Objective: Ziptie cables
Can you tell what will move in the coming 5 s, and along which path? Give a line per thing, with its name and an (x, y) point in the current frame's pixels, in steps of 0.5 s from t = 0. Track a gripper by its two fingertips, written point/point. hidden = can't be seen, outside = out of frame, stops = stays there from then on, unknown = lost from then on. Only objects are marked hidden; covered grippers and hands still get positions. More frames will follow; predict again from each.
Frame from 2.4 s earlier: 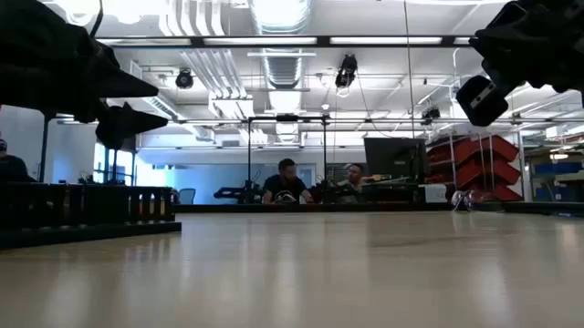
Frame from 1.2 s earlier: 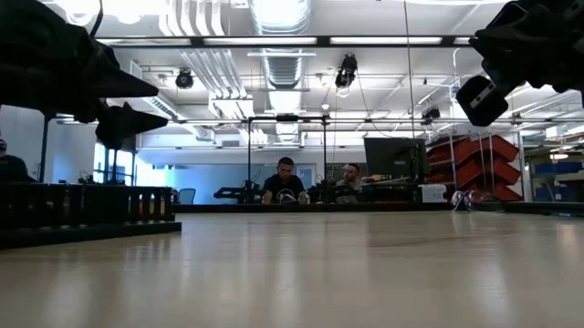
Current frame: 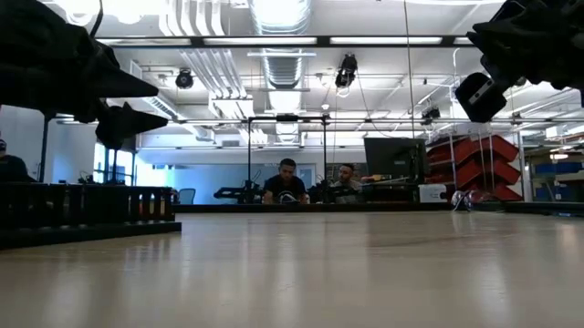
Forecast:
left gripper: (159, 91)/(169, 121) (161, 74)/(171, 105) (163, 57)/(173, 88) (168, 44)/(179, 75) (188, 53)/(193, 84) (213, 85)/(203, 107) (268, 97)/(250, 112) (322, 110)/(297, 118) (329, 123)/(305, 127) stops
right gripper: (466, 35)/(473, 26) (430, 49)/(435, 46) (393, 63)/(396, 65) (364, 81)/(366, 87) (377, 120)/(381, 124) (434, 156)/(443, 159) (462, 173)/(478, 174) (490, 190)/(514, 190) (500, 193)/(532, 203) (520, 210)/(547, 213) (546, 213)/(553, 215)

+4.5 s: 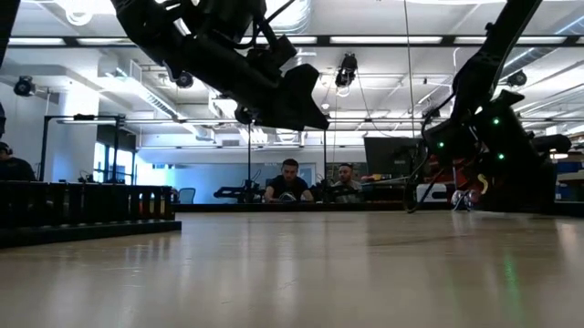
black zip tie: (573, 215) (573, 215) (546, 217) (539, 217) (537, 217) (537, 217) (537, 217) (521, 216) (497, 214) (474, 212) (429, 201)
left gripper: (329, 126)/(305, 128) (329, 126)/(305, 128) (329, 126)/(305, 128) (329, 126)/(305, 128) (329, 126)/(305, 128) (329, 125)/(305, 128) (329, 125)/(305, 128) (324, 133)/(302, 135) (316, 144)/(297, 146) (308, 156)/(293, 157) (311, 116)/(300, 131)
right gripper: (520, 210)/(547, 213) (546, 213)/(553, 215) (489, 212)/(494, 214) (477, 210)/(482, 212) (475, 208)/(482, 209) (471, 211)/(478, 213) (471, 217)/(479, 217) (445, 206)/(452, 207) (406, 189)/(412, 190) (367, 171)/(371, 174) (321, 130)/(326, 134)

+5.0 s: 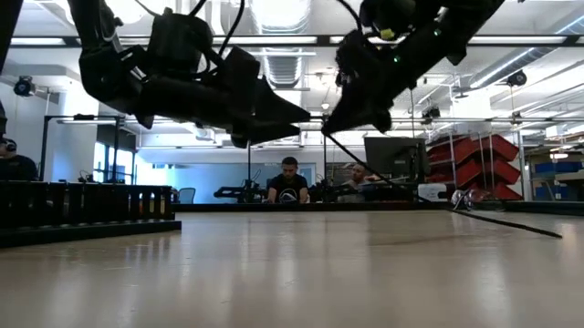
black zip tie: (429, 201) (393, 170) (377, 146) (363, 123) (355, 110) (356, 112) (359, 116) (346, 119) (307, 122) (275, 118) (255, 111)
left gripper: (311, 116)/(300, 131) (321, 91)/(316, 112) (329, 62)/(327, 89) (319, 23)/(325, 51) (313, 1)/(324, 25) (316, 6)/(323, 21) (319, 11)/(323, 19) (321, 14)/(323, 20) stops
right gripper: (321, 130)/(326, 134) (293, 77)/(297, 81) (287, 38)/(290, 44) (285, 14)/(289, 18) (285, 0)/(288, 3) (288, 0)/(291, 3) (295, 0)/(297, 5) (300, 2)/(302, 8) (307, 3)/(309, 9) (312, 5)/(314, 10) (314, 9)/(316, 14)

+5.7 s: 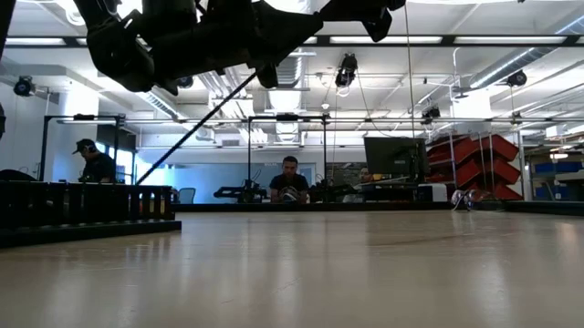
black zip tie: (226, 100) (238, 110) (250, 119) (256, 123) (261, 124) (268, 124) (279, 129) (296, 134) (312, 140) (319, 142) (319, 143)
left gripper: (321, 18)/(323, 24) (321, 18)/(323, 24) (321, 18)/(323, 24) (321, 18)/(323, 24) (322, 19)/(323, 24) (322, 20)/(324, 26) (325, 24)/(327, 29) (331, 33)/(333, 39) (338, 43)/(340, 48) (340, 48)/(342, 53) (340, 50)/(342, 55)
right gripper: (317, 14)/(319, 18) (313, 12)/(315, 17) (308, 11)/(311, 17) (308, 10)/(310, 16) (308, 9)/(309, 14) (309, 6)/(311, 13) (314, 11)/(316, 17) (318, 21)/(320, 26) (321, 31)/(325, 36) (324, 36)/(327, 41) (325, 38)/(329, 43)

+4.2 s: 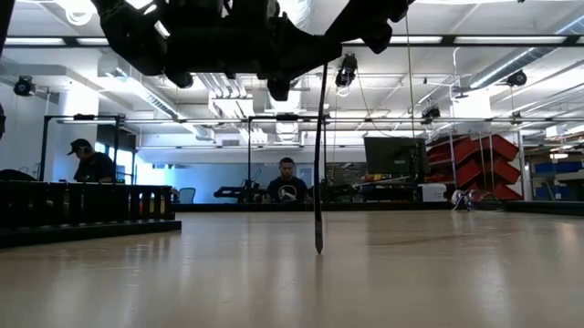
black zip tie: (318, 142) (319, 143) (319, 143) (318, 142) (317, 140) (321, 135) (323, 133) (323, 132) (325, 130) (326, 124) (327, 122)
left gripper: (340, 46)/(342, 52) (340, 48)/(342, 54) (340, 50)/(341, 56) (339, 49)/(341, 55) (339, 44)/(341, 50) (338, 32)/(339, 38) (338, 26)/(339, 33) (338, 25)/(339, 31) (338, 19)/(339, 26) (339, 5)/(339, 11) (339, 2)/(339, 8)
right gripper: (323, 36)/(327, 40) (324, 37)/(328, 42) (325, 39)/(329, 43) (325, 38)/(329, 42) (324, 31)/(329, 37) (338, 9)/(341, 23) (393, 4)/(389, 20) (484, 14)/(480, 32) outside outside outside

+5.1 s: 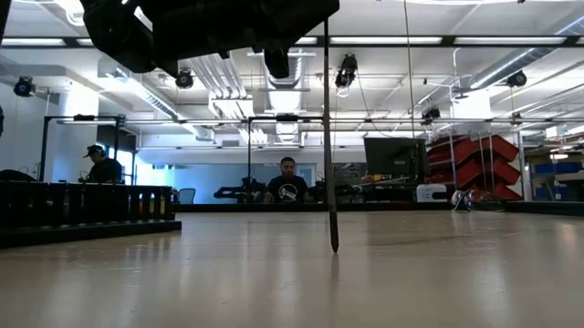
black zip tie: (327, 121) (318, 118) (316, 112) (315, 106) (331, 117) (351, 137) (324, 144) (285, 144) (317, 133) (400, 111) (409, 121)
bundle of multicolored cables: hidden (568, 144) (524, 150) (481, 156) (451, 170) (429, 189) (410, 201) (422, 201) (446, 186) (457, 185) (458, 184)
left gripper: (339, 1)/(339, 7) (320, 18)/(321, 24) (321, 11)/(322, 14) (323, 3)/(323, 4) (349, 27)/(350, 29) (385, 64)/(387, 70) (393, 73)/(395, 80) (396, 74)/(397, 81) (406, 49)/(407, 54) (431, 18)/(431, 24) (427, 42)/(427, 48)
right gripper: outside (511, 124)/(515, 129) (451, 94)/(455, 99) (390, 63)/(395, 69) (341, 57)/(345, 64) (301, 69)/(305, 77) (277, 84)/(281, 91) (314, 77)/(319, 83) (391, 50)/(396, 56) (422, 62)/(426, 67) (426, 72)/(429, 78)

